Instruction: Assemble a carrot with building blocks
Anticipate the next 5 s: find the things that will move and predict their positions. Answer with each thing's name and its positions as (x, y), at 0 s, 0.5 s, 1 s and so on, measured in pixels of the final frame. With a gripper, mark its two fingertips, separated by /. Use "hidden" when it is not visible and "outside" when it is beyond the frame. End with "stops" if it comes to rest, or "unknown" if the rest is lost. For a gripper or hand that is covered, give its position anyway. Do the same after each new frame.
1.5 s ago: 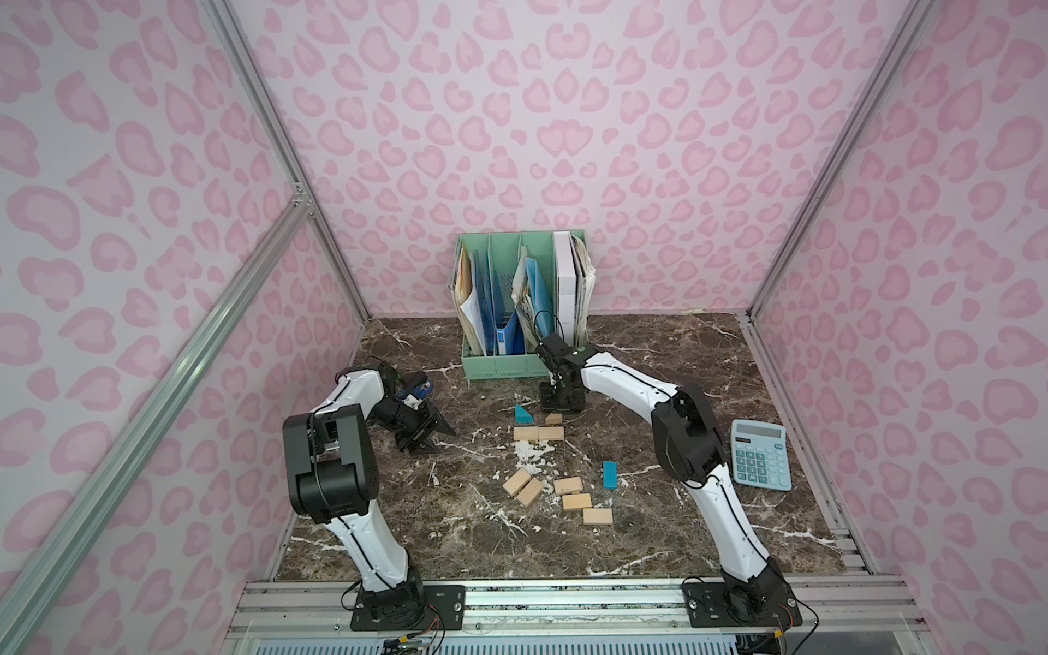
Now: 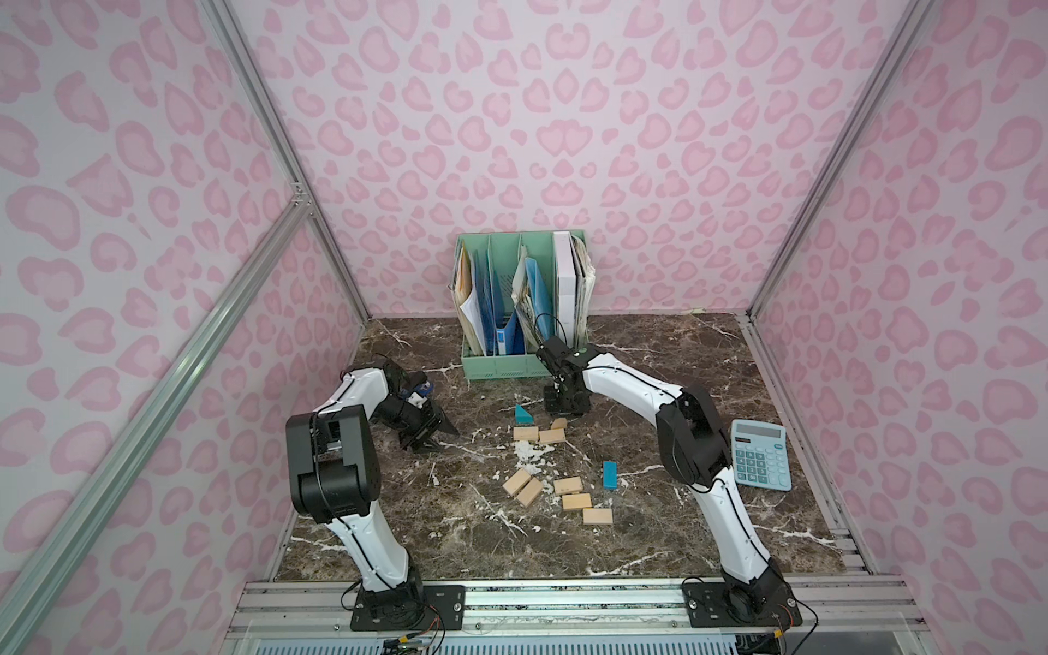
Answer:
left gripper: (439, 449)/(458, 432) (455, 431)/(473, 416) (470, 429)/(486, 414) (472, 426)/(488, 411) (472, 426)/(488, 411) (473, 429)/(489, 415) (475, 432)/(491, 420) (480, 429)/(495, 419) (485, 431)/(498, 423) (489, 435)/(502, 428) (494, 437)/(507, 430)
right gripper: (549, 418)/(575, 418) (549, 409)/(576, 409) (540, 450)/(573, 449) (539, 447)/(568, 445) (540, 447)/(568, 444) (546, 439)/(573, 437) (552, 431)/(578, 430) (563, 426)/(589, 426) stops

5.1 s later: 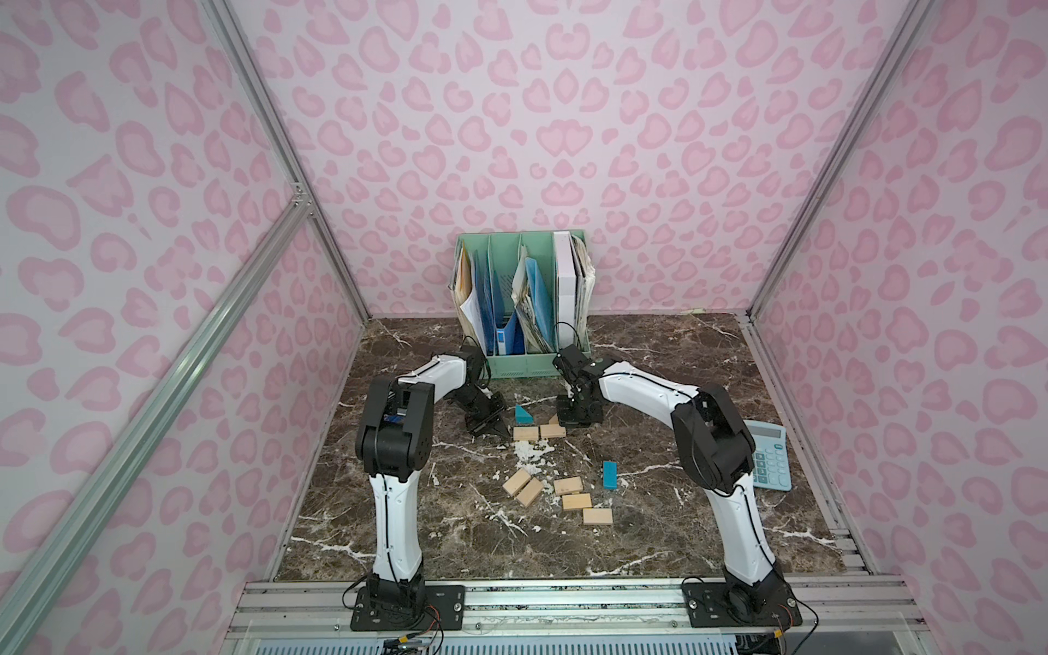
left gripper: (495, 437)/(508, 431) (495, 437)/(508, 431) (496, 428)/(512, 420) (498, 418)/(517, 410) (499, 411)/(521, 402) (498, 413)/(521, 404) stops

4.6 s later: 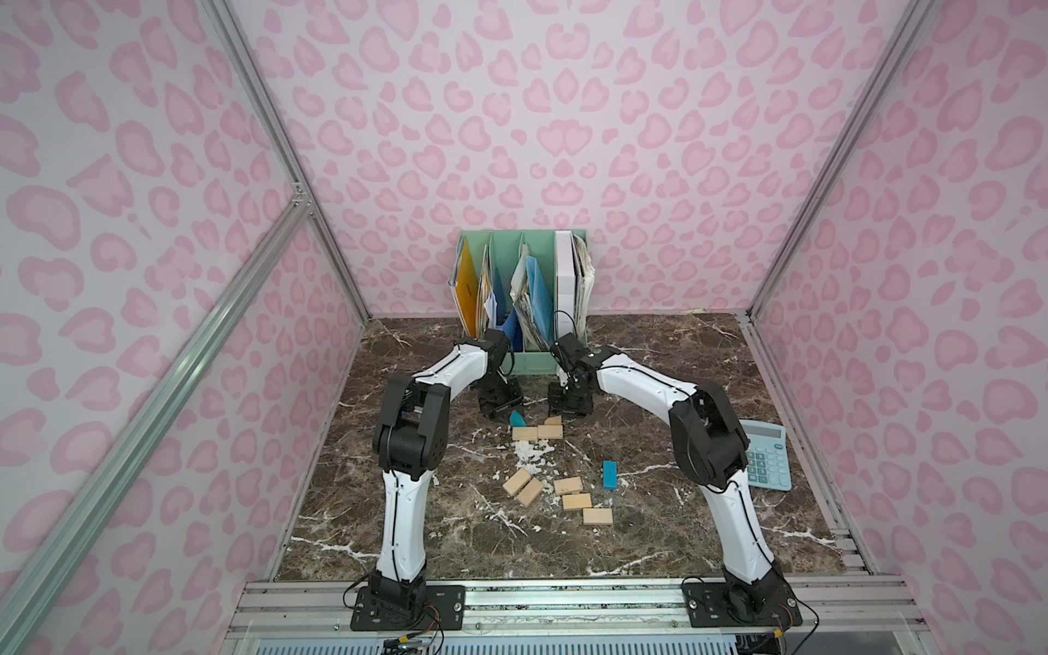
wooden rectangular block: (568, 485) (568, 485) (568, 485) (568, 485) hidden hidden hidden (555, 444) stops
left gripper: (504, 419)/(524, 409) (503, 419)/(526, 408) (475, 412)/(520, 398) (449, 460)/(504, 443) (444, 488)/(501, 471) (445, 485)/(500, 467) (452, 478)/(506, 459) (455, 475)/(509, 456) (456, 474)/(510, 454) (458, 472)/(511, 452) (458, 481)/(511, 461)
right gripper: (550, 414)/(578, 416) (549, 416)/(578, 416) (551, 419)/(597, 420) (555, 464)/(608, 463) (547, 498)/(597, 491) (554, 485)/(588, 482) (547, 453)/(580, 452) (543, 447)/(575, 445) (540, 446)/(575, 444) (536, 446)/(575, 442) (545, 448)/(589, 446)

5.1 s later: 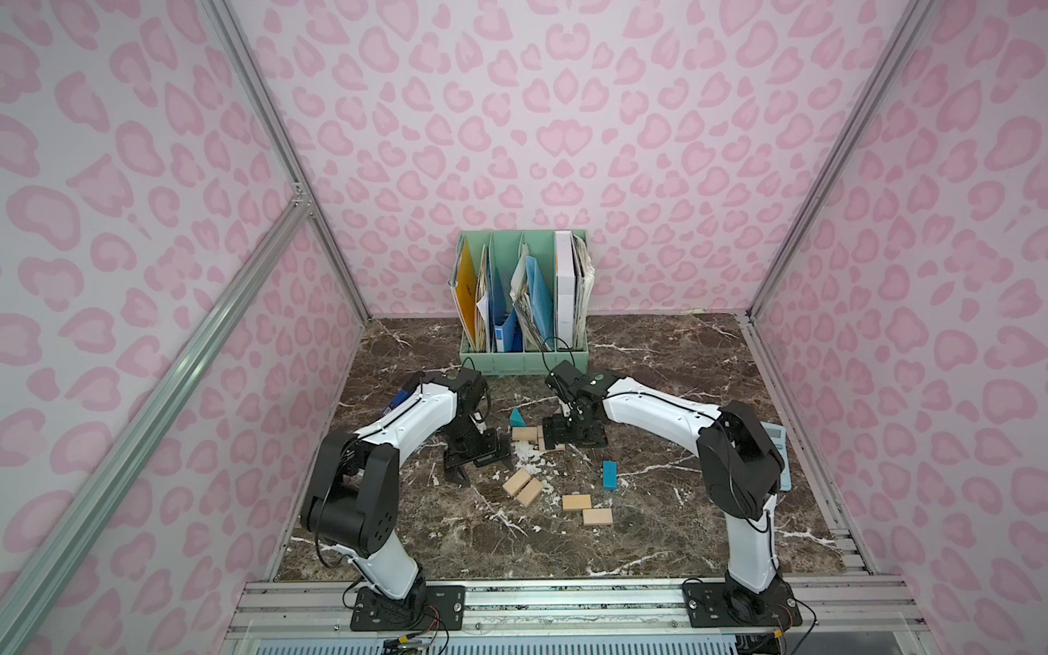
wooden rectangular block: (516, 481) (516, 481) (516, 481) (515, 479) (514, 476) (514, 474) (515, 471) (515, 468) (517, 465) stops
left gripper: (458, 483)/(511, 463) (471, 490)/(524, 475) (483, 487)/(532, 474) (493, 481)/(534, 473) (493, 470)/(528, 468) (489, 463)/(524, 463) (487, 467)/(520, 465) stops
right gripper: (547, 449)/(593, 447) (563, 462)/(610, 461) (575, 468)/(621, 467) (580, 470)/(626, 470) (582, 470)/(627, 470) (584, 470)/(627, 470) (588, 471)/(628, 471) stops

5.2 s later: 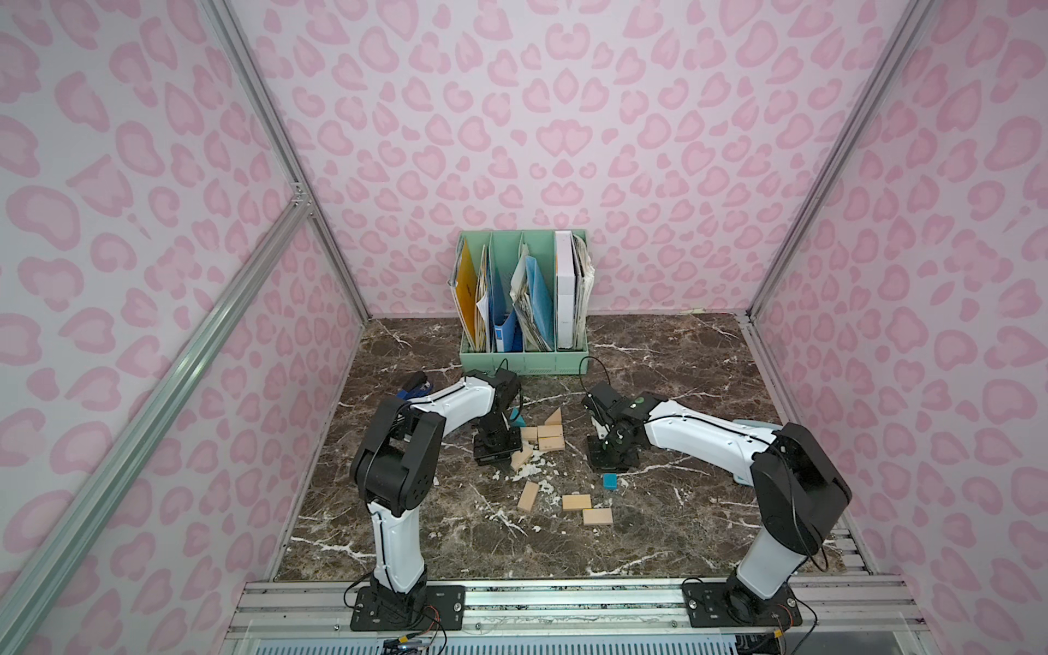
left gripper: (488, 465)/(516, 458) (483, 465)/(511, 458) (485, 469)/(512, 462) (486, 465)/(513, 458) (489, 457)/(515, 450) (482, 451)/(509, 445) (473, 446)/(501, 441) (454, 454)/(483, 449) (443, 459)/(473, 454) stops
right gripper: (593, 472)/(627, 472) (593, 472)/(627, 472) (593, 472)/(627, 472) (594, 472)/(628, 472) (594, 472)/(629, 472) (579, 470)/(610, 469) (559, 467)/(588, 466) (540, 463)/(566, 460) (526, 466)/(551, 463) (524, 463)/(549, 458) (526, 457)/(550, 452)

